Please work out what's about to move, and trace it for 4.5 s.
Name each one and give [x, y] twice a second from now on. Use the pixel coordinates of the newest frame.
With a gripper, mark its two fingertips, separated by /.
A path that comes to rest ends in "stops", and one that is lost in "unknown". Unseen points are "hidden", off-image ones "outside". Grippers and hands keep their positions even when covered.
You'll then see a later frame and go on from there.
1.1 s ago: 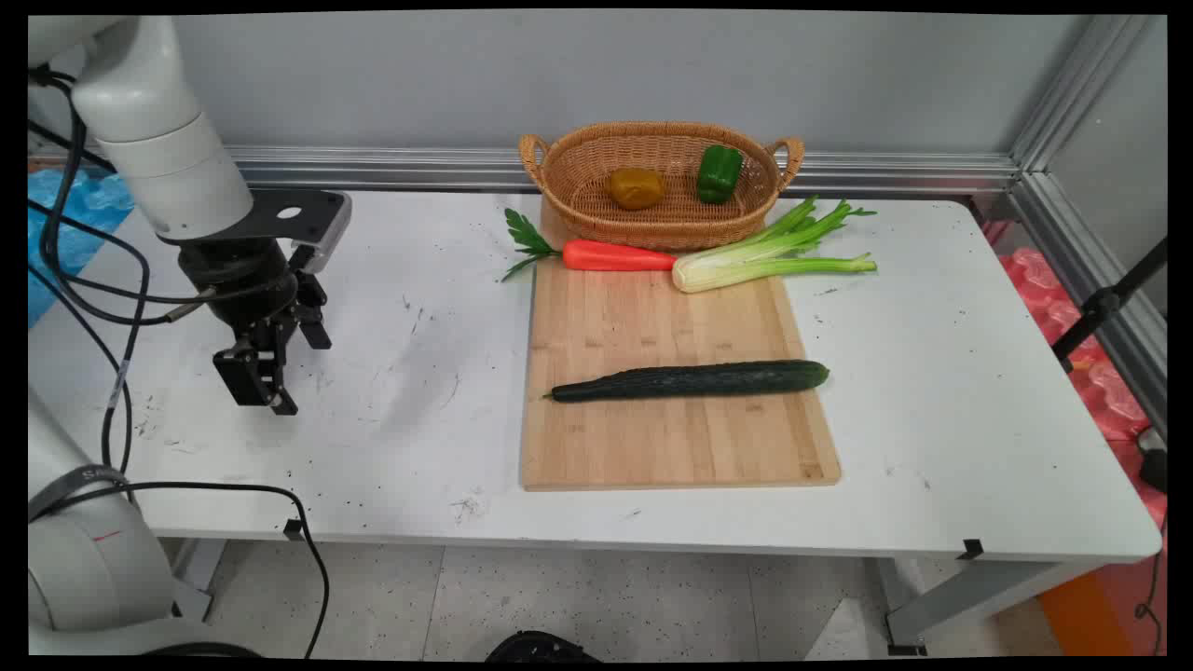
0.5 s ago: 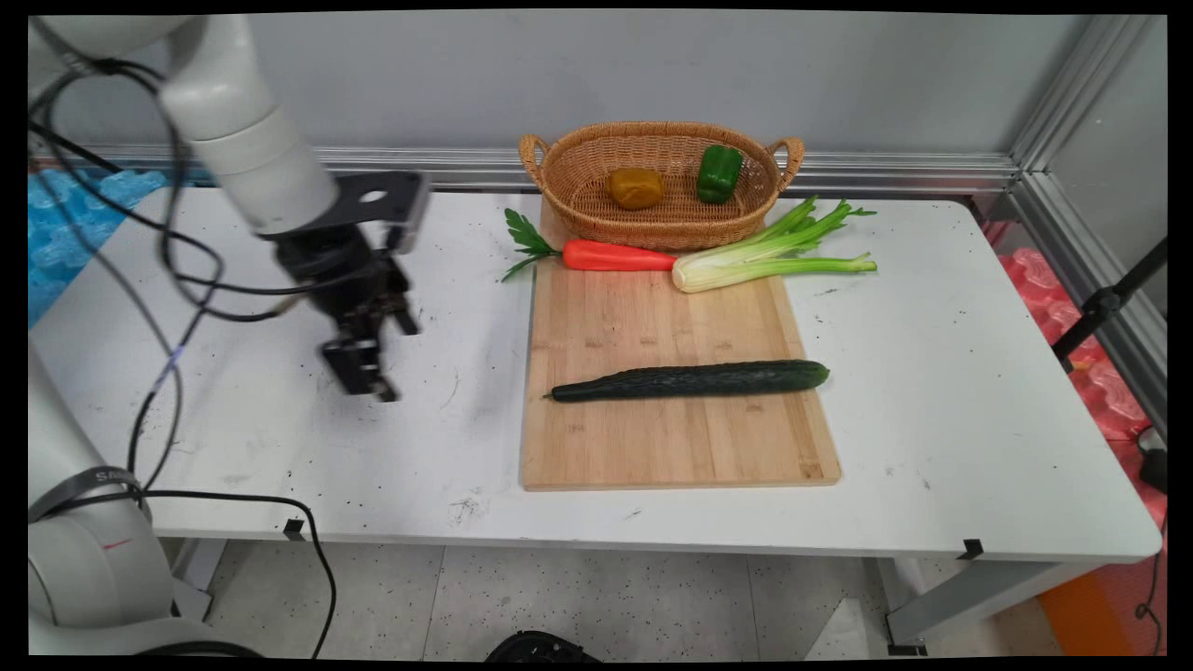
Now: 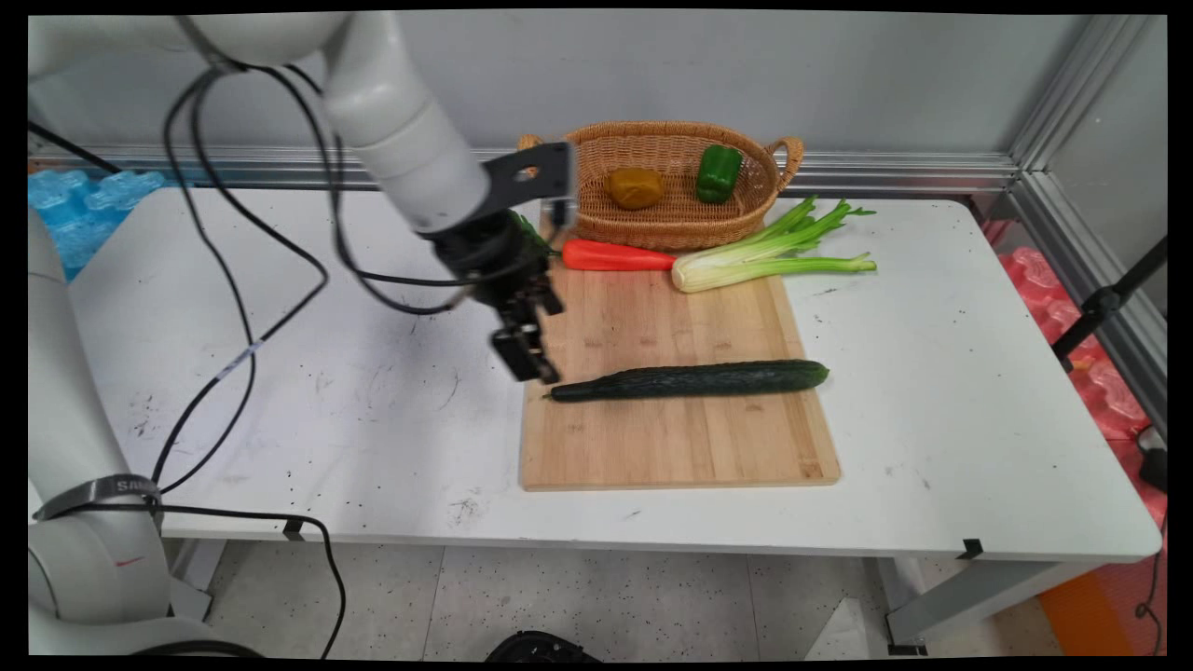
dark green cucumber: [693, 380] [693, 380] [693, 380] [693, 380] [694, 380] [697, 380] [711, 355] [713, 284] [712, 219] [706, 184]
robot gripper: [552, 380]/[557, 311] [639, 378]/[636, 310] [682, 397]/[677, 326] [691, 401]/[684, 337] [698, 404]/[690, 349] [694, 397]/[690, 364] [710, 371]/[705, 343] [713, 299]/[707, 273] [711, 234]/[705, 208] [709, 200]/[703, 174]

